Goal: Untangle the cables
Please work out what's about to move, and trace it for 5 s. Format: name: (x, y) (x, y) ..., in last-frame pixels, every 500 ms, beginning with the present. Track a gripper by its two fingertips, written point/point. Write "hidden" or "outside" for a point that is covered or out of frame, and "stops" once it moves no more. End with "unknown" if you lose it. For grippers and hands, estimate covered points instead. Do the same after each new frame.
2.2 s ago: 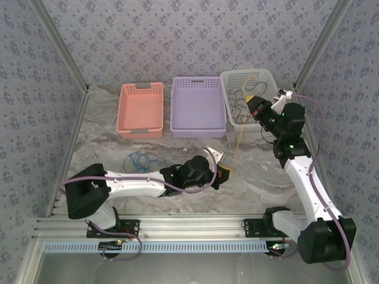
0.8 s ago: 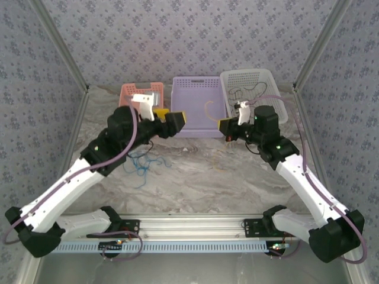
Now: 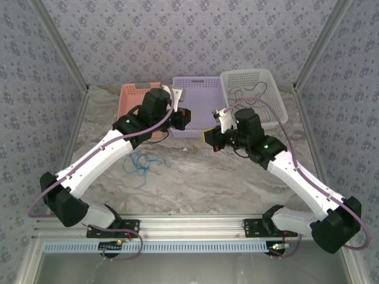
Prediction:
yellow cable: (200, 136) (192, 134) (190, 124) (199, 97) (196, 107) (194, 116) stops
blue cable: (142, 167) (142, 167) (142, 167) (142, 167) (142, 167) (142, 167) (142, 167) (142, 167) (149, 161) (158, 154) (162, 149)
blue cable: (147, 162) (147, 162) (147, 162) (147, 162) (147, 162) (147, 162) (147, 162) (147, 162) (151, 157) (156, 150) (160, 146)
blue cable: (137, 162) (137, 162) (137, 162) (137, 162) (137, 162) (137, 162) (137, 162) (137, 162) (143, 155) (151, 146) (157, 141)
robot's left gripper: (190, 114)/(190, 114) (189, 107)/(189, 107) (177, 100)/(189, 99) (144, 128)/(159, 124) (139, 147)/(155, 143) (137, 150)/(153, 145) (122, 167)/(135, 158) (136, 164)/(139, 161) (137, 160)/(137, 160) (145, 146)/(145, 146) (152, 137)/(152, 137)
robot's right gripper: (202, 134)/(203, 134) (192, 139)/(192, 139) (192, 133)/(193, 133) (202, 85)/(202, 85) (192, 96)/(196, 99) (200, 96)/(209, 99) (177, 144)/(185, 143) (163, 160)/(172, 158) (166, 165)/(175, 161) (179, 152)/(189, 152) (179, 148)/(187, 150)

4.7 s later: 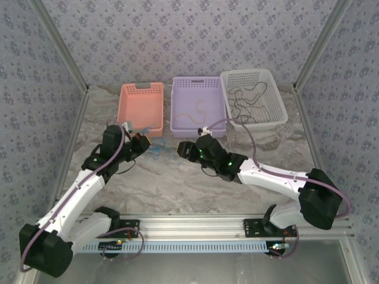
blue cable: (161, 151) (163, 148) (168, 147) (181, 154) (202, 160) (218, 163) (219, 163) (210, 161) (189, 154) (172, 148) (161, 145)
blue cable: (158, 147) (161, 144) (168, 142) (186, 145) (209, 152) (226, 160) (226, 160) (228, 159) (228, 157) (225, 155) (220, 156)
blue cable: (154, 143) (159, 139) (167, 137) (187, 140) (211, 148) (228, 156) (228, 156) (234, 158) (239, 155) (242, 154) (241, 158)
robot's left gripper: (149, 141)/(149, 141) (154, 136)/(154, 136) (163, 138)/(163, 138) (168, 144)/(172, 142) (162, 162)/(173, 158) (187, 172)/(197, 165) (210, 173)/(215, 159) (194, 165)/(194, 165) (130, 139)/(130, 139) (109, 136)/(109, 136) (96, 128)/(96, 128)
robot's right gripper: (180, 146)/(189, 149) (180, 150)/(189, 153) (169, 142)/(174, 152) (184, 140)/(184, 140) (227, 154)/(227, 154) (233, 160)/(233, 160) (233, 160)/(234, 160) (239, 159)/(239, 159) (250, 149)/(250, 149) (253, 151)/(254, 151) (256, 154)/(257, 155)

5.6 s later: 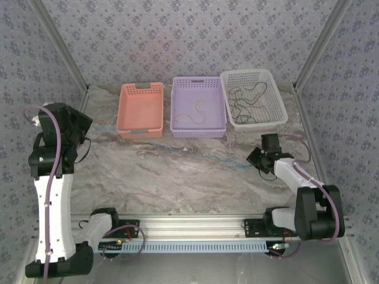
blue cable: (148, 141) (148, 135) (134, 134) (136, 119) (147, 113) (150, 114) (148, 117) (149, 118) (152, 121) (158, 129) (160, 129)
blue cable: (214, 157) (214, 159) (219, 156) (218, 155) (214, 150) (213, 149) (213, 151) stops
blue cable: (240, 163) (236, 163) (246, 157) (241, 156) (231, 152) (226, 151) stops
robot's left gripper: (82, 117)/(82, 117) (92, 110)/(92, 110) (73, 102)/(73, 102) (80, 95)/(80, 95) (135, 92)/(135, 92) (137, 92)/(137, 92) (134, 97)/(134, 97) (133, 92)/(133, 92) (144, 96)/(144, 96) (150, 99)/(150, 99) (147, 100)/(150, 99)
robot's right gripper: (253, 160)/(253, 160) (248, 159)/(251, 161) (257, 157)/(257, 158) (255, 154)/(256, 154) (231, 149)/(237, 152) (215, 146)/(225, 145) (190, 152)/(201, 155) (174, 145)/(185, 143) (153, 122)/(165, 113) (142, 124)/(149, 116) (144, 118)/(145, 117)

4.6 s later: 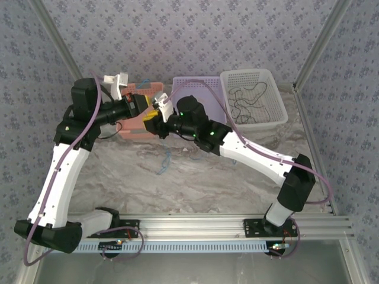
blue cable: (159, 130) (159, 129) (156, 120) (149, 99) (150, 96) (148, 99) (146, 101) (144, 93) (144, 88) (148, 95) (149, 104)
robot's left gripper: (150, 100)/(150, 100) (139, 99)/(149, 95) (94, 126)/(112, 114) (103, 159)/(116, 148) (127, 129)/(140, 120) (133, 99)/(150, 98) (138, 88)/(138, 88) (126, 73)/(126, 73) (119, 55)/(119, 55) (126, 66)/(126, 66) (136, 97)/(136, 97)
robot's right gripper: (143, 120)/(146, 117) (145, 117)/(146, 116) (143, 83)/(144, 83) (136, 49)/(137, 49) (138, 52)/(138, 52) (134, 61)/(134, 61) (134, 66)/(134, 66) (160, 76)/(177, 75) (198, 106)/(215, 104) (205, 122)/(223, 115) (204, 123)/(221, 117)

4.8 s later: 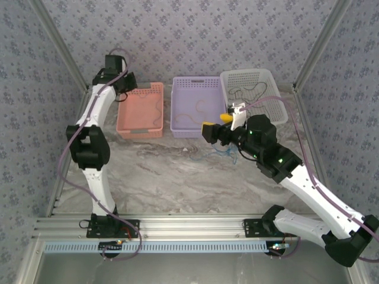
blue cable: (214, 153) (214, 153) (214, 153) (214, 153) (214, 153) (214, 153) (214, 153) (214, 153) (213, 154) (202, 150) (185, 144)
robot's left gripper: (131, 84)/(131, 84) (138, 101)/(140, 100) (120, 98)/(140, 92) (148, 107)/(163, 103) (185, 163)/(196, 156) (204, 168)/(208, 156) (205, 159)/(207, 150) (197, 154)/(197, 154) (192, 157)/(192, 157) (183, 143)/(183, 143) (151, 116)/(151, 116)
robot's right gripper: (203, 123)/(221, 116) (204, 125)/(221, 119) (220, 125)/(236, 126) (238, 154)/(250, 158) (234, 156)/(245, 159) (234, 153)/(245, 156) (234, 153)/(245, 157) (233, 155)/(244, 159) (228, 158)/(237, 160) (233, 157)/(234, 157) (240, 153)/(241, 153)

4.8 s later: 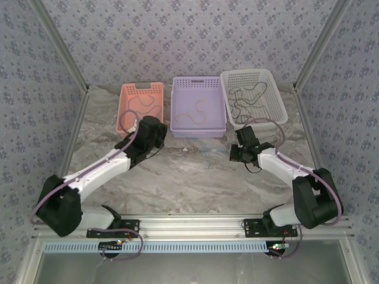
blue cable: (195, 147) (170, 138) (157, 133) (167, 135) (179, 135) (157, 124) (136, 113) (137, 113) (140, 114) (142, 113) (143, 111)
robot's left gripper: (163, 126)/(163, 126) (131, 105)/(131, 105) (146, 100)/(146, 100) (158, 106)/(158, 106) (171, 115)/(171, 115) (141, 91)/(141, 91) (129, 88)/(129, 88) (133, 89)/(133, 89) (142, 92)/(142, 92) (139, 100)/(148, 95) (139, 85)/(153, 78)
robot's right gripper: (237, 154)/(237, 154) (245, 155)/(246, 155) (241, 147)/(251, 149) (221, 135)/(231, 135) (195, 113)/(202, 116) (201, 128)/(210, 127) (205, 134)/(214, 132) (205, 137)/(215, 135) (206, 134)/(217, 131) (197, 122)/(208, 118) (238, 140)/(248, 144)

